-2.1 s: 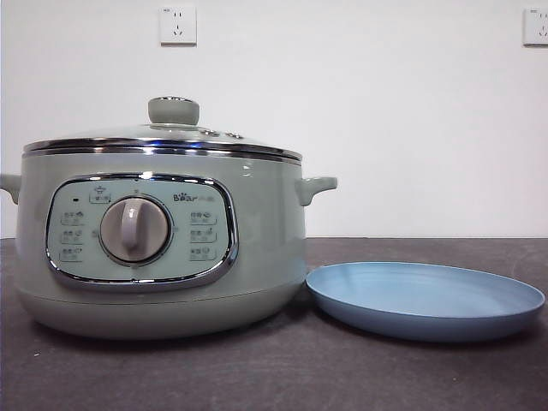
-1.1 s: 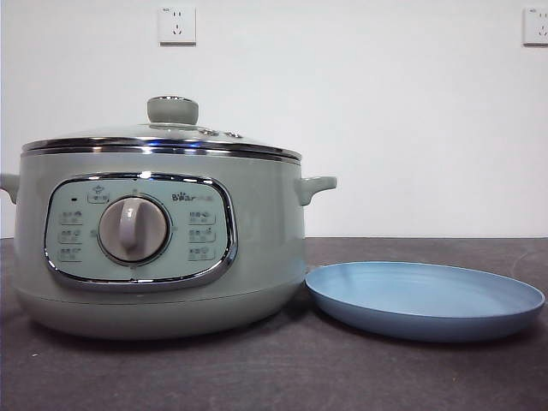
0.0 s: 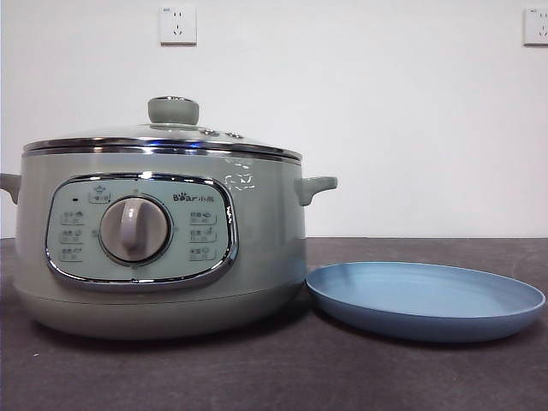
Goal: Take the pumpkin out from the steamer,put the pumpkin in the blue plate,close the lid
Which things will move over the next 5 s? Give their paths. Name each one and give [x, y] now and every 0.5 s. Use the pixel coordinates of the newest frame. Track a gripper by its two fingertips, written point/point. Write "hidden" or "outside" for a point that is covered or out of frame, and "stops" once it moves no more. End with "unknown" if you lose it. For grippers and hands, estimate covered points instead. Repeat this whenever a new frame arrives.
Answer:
glass steamer lid with knob: [163, 136] [163, 136] [163, 136] [163, 136] [163, 136] [163, 136] [157, 111] [125, 37] hidden hidden hidden
left gripper: outside [17, 8]/[54, 0] [61, 21]/[100, 0] [128, 54]/[169, 28] [159, 103]/[204, 88] [159, 124]/[205, 117] [151, 95]/[193, 90] [137, 46]/[181, 41] outside outside outside
right gripper: outside outside outside outside outside outside outside outside [352, 0]/[405, 57] [242, 65]/[309, 117] [155, 176]/[230, 198]

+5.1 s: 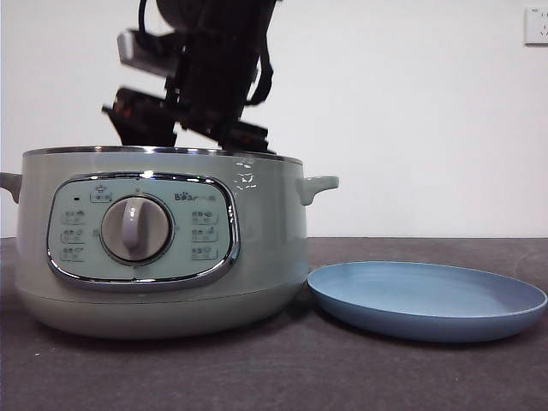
glass steamer lid with knob: hidden hidden hidden hidden hidden hidden [113, 30] [144, 91] [164, 134] [165, 138] [167, 138]
small orange pumpkin: hidden hidden [345, 35] [446, 98] [418, 234] [428, 276] [433, 277] stops
right gripper: [137, 199]/[214, 214] [145, 207]/[205, 215] [308, 19]/[381, 30] [404, 103]/[486, 86] [377, 233]/[457, 221] [381, 265]/[463, 260] [388, 165]/[472, 176] [411, 62]/[496, 83] [421, 46]/[507, 67] outside outside

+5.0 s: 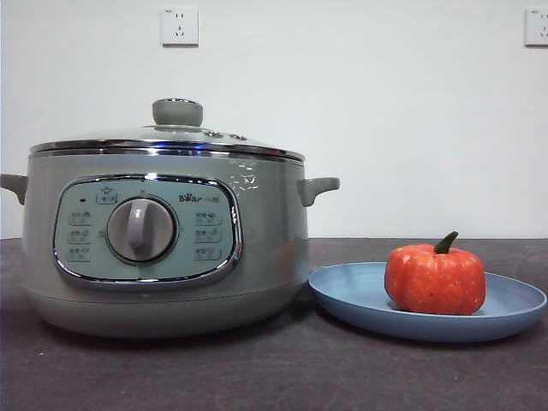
right gripper: outside [428, 0]/[506, 20] [428, 0]/[507, 20] [428, 0]/[507, 21] [429, 0]/[507, 22] [429, 0]/[508, 23] [429, 0]/[509, 25] [430, 0]/[509, 27] [442, 0]/[520, 23] [458, 0]/[535, 19] outside

